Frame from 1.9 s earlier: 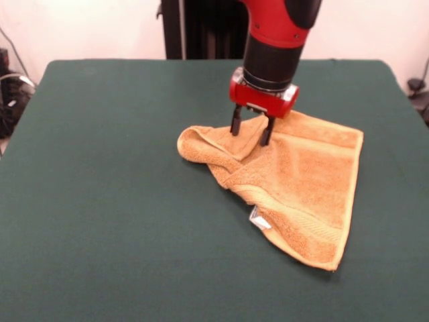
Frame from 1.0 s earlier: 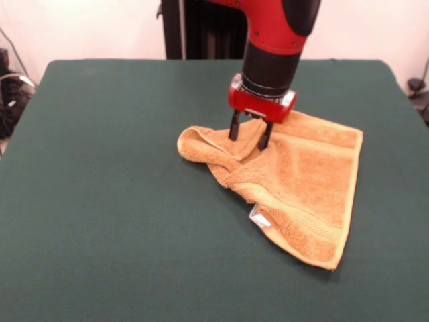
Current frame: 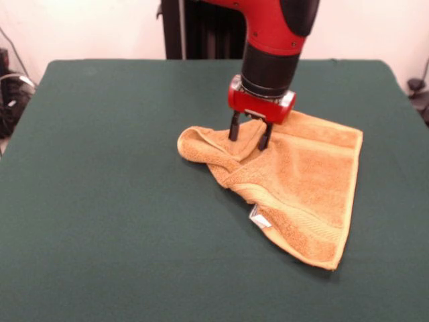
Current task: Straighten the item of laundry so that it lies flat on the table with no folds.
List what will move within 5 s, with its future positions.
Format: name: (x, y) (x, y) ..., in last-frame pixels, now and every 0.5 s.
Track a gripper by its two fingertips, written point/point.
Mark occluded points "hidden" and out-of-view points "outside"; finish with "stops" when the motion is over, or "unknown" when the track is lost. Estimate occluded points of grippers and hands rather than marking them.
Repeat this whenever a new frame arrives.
gripper: (259, 153)/(237, 144) (250, 149)/(250, 149) (250, 149)/(250, 149) (250, 149)/(250, 149) (250, 149)/(250, 149) (249, 149)/(249, 149) (249, 149)/(249, 149) (250, 148)/(250, 148) (252, 142)/(252, 142) (251, 135)/(251, 135) (240, 136)/(240, 136)

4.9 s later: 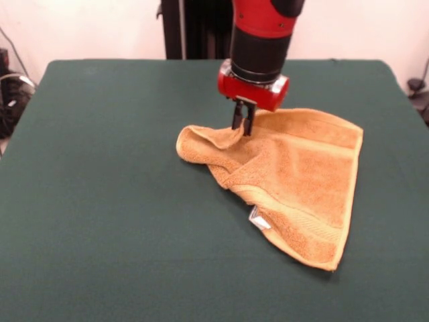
gripper: (242, 136)/(242, 136) (241, 139)/(241, 139) (254, 137)/(254, 137) (246, 142)/(246, 142) (237, 141)/(237, 141) (233, 140)/(233, 140) (233, 140)/(233, 140) (234, 136)/(234, 136) (236, 129)/(236, 129) stops

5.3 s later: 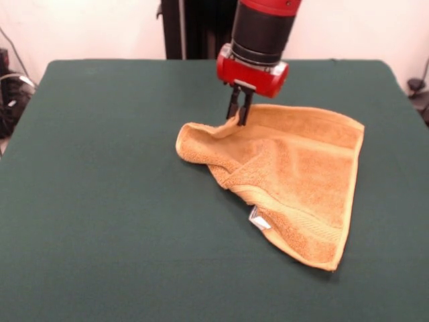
orange towel: (287, 174) (285, 171) (284, 170) (284, 170) (281, 168) (278, 167) (275, 165) (269, 162) (263, 160) stops
gripper: (237, 126)/(237, 126) (228, 117)/(228, 117) (224, 115)/(224, 115) (224, 115)/(224, 115) (219, 115)/(219, 115) (214, 113)/(214, 113) (213, 110)/(213, 110) (203, 106)/(203, 106) (195, 103)/(195, 103) stops

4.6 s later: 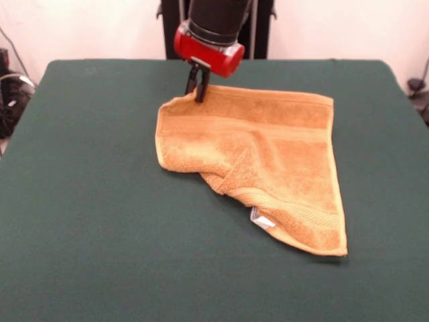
orange towel: (263, 160) (260, 158) (258, 157) (256, 156) (253, 153) (247, 149) (232, 140) (224, 137) stops
gripper: (195, 102)/(195, 102) (194, 99)/(194, 99) (190, 96)/(190, 96) (189, 94)/(189, 94) (186, 89)/(186, 89) (182, 87)/(182, 87) (163, 84)/(163, 84) (156, 85)/(156, 85) (156, 94)/(156, 94) stops

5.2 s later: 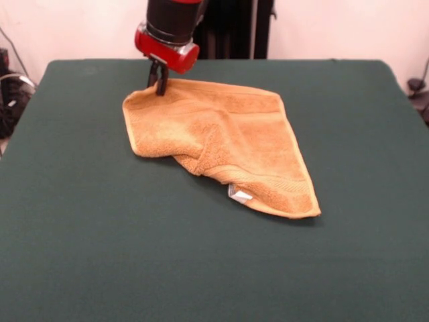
gripper: (158, 95)/(158, 95) (158, 95)/(158, 95) (158, 95)/(158, 95) (158, 95)/(158, 95) (160, 96)/(156, 94) (167, 100)/(149, 90) (167, 100)/(149, 90) (167, 100)/(149, 89) (168, 97)/(150, 86) (164, 99)/(145, 88) (154, 111)/(134, 99)

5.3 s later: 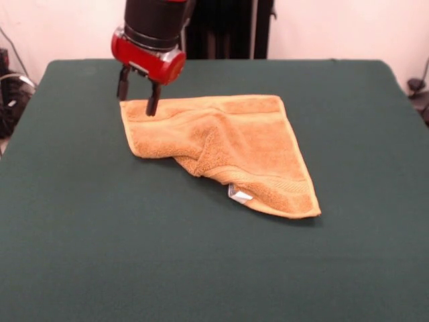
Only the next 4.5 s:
gripper: (147, 116)/(127, 104) (138, 123)/(117, 111) (131, 128)/(109, 115) (126, 136)/(105, 124) (136, 142)/(114, 130) (138, 143)/(117, 132) (140, 145)/(118, 134) (142, 148)/(120, 137) (144, 156)/(121, 145) (152, 161)/(128, 149)

